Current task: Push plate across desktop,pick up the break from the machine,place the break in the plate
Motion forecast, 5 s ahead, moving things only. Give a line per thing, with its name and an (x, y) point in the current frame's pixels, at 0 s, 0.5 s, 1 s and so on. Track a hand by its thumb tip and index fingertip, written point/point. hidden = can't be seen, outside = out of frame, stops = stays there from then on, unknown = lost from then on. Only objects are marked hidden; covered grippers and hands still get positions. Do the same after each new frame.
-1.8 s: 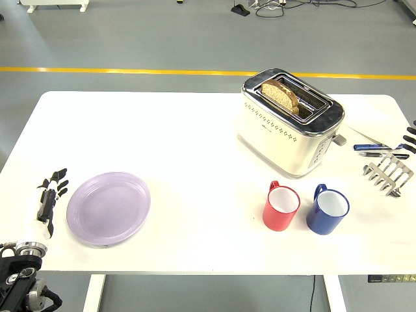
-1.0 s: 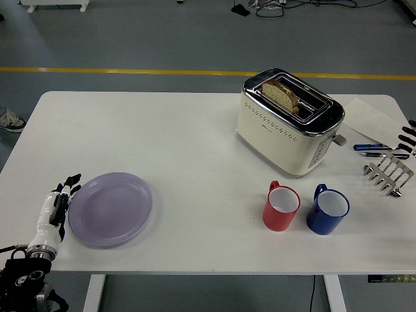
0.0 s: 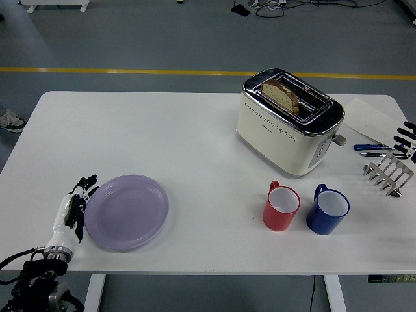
purple plate: (127, 213) (135, 213) (151, 215) (161, 216) (171, 216) (175, 218) (177, 218) (183, 219) (190, 219) (191, 220) (193, 224)
left robot hand: (79, 187)/(84, 179) (84, 186)/(89, 180) (100, 182)/(106, 175) (109, 177)/(115, 171) (118, 171)/(124, 166) (122, 167)/(128, 163) (121, 169)/(128, 165) (122, 174)/(129, 169) (125, 177)/(134, 172) (131, 173)/(141, 169) (138, 171)/(152, 167)
right robot hand: (415, 135)/(404, 123) (413, 138)/(400, 126) (413, 136)/(402, 124) (412, 136)/(400, 123) (411, 135)/(399, 123) (411, 135)/(399, 122) (411, 136)/(398, 123) (409, 138)/(397, 126) (407, 139)/(395, 127) (406, 137)/(394, 125) (405, 137)/(393, 124)

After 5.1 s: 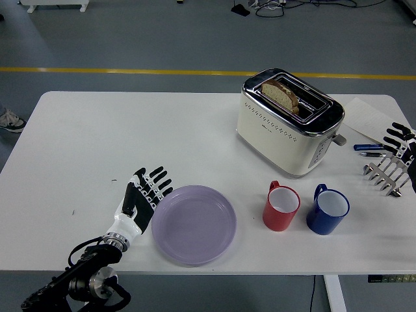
left robot hand: (141, 170)/(156, 167) (150, 166)/(168, 164) (150, 157)/(169, 156) (108, 152)/(128, 148) (69, 146)/(92, 140) (45, 135)/(70, 128) (44, 130)/(70, 123) (42, 129)/(69, 123) (44, 132)/(71, 127) (50, 135)/(75, 131) (53, 135)/(79, 131)
right robot hand: (405, 136)/(393, 124) (406, 136)/(394, 123) (405, 137)/(393, 124) (403, 132)/(390, 113) (382, 114)/(375, 88) (324, 80)/(340, 49) (290, 82)/(300, 44) (269, 92)/(281, 60) (264, 103)/(279, 75) (268, 104)/(282, 79) (274, 101)/(285, 80)

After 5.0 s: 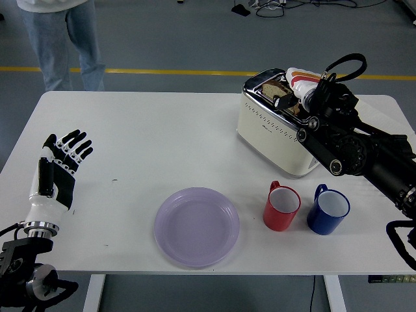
slice of bread: (279, 106) (287, 94) (300, 68) (274, 42) (218, 133) (194, 199) (196, 215) (194, 215) (195, 205) (196, 211) (196, 213)
left robot hand: (53, 135)/(79, 131) (53, 136)/(79, 131) (51, 137)/(77, 133) (52, 144)/(77, 140) (34, 157)/(59, 151) (38, 159)/(62, 153) (40, 157)/(64, 153) (41, 156)/(65, 151) (33, 154)/(57, 148) stops
right robot hand: (274, 101)/(285, 80) (288, 85)/(294, 66) (301, 54)/(308, 33) (283, 25)/(292, 4) (226, 112)/(233, 93) (197, 177)/(203, 156) (198, 194)/(203, 175) (198, 196)/(203, 177) (198, 196)/(201, 171) (194, 162)/(196, 129) (211, 98)/(208, 70)

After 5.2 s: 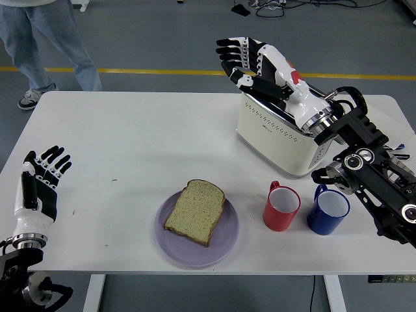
left robot hand: (32, 152)/(57, 147) (12, 134)/(39, 127) (8, 127)/(35, 120) (17, 126)/(44, 120) (30, 125)/(57, 120) (40, 128)/(67, 124) (43, 129)/(69, 125) (45, 127)/(70, 123) (41, 126)/(67, 123) stops
right robot hand: (223, 64)/(217, 42) (351, 73)/(336, 40) (389, 112)/(375, 86) (394, 137)/(379, 113) (405, 140)/(390, 117) (415, 144)/(401, 121) (414, 149)/(400, 125) (415, 148)/(403, 125) stops

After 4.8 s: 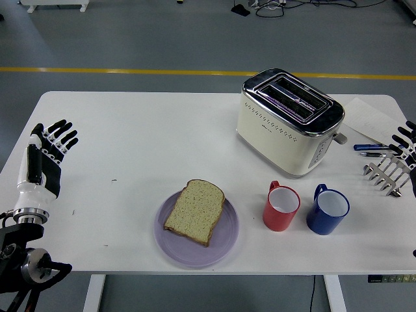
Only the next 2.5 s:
robot's left hand: (55, 123) (55, 127) (56, 125) (55, 122) (57, 128) (65, 116)

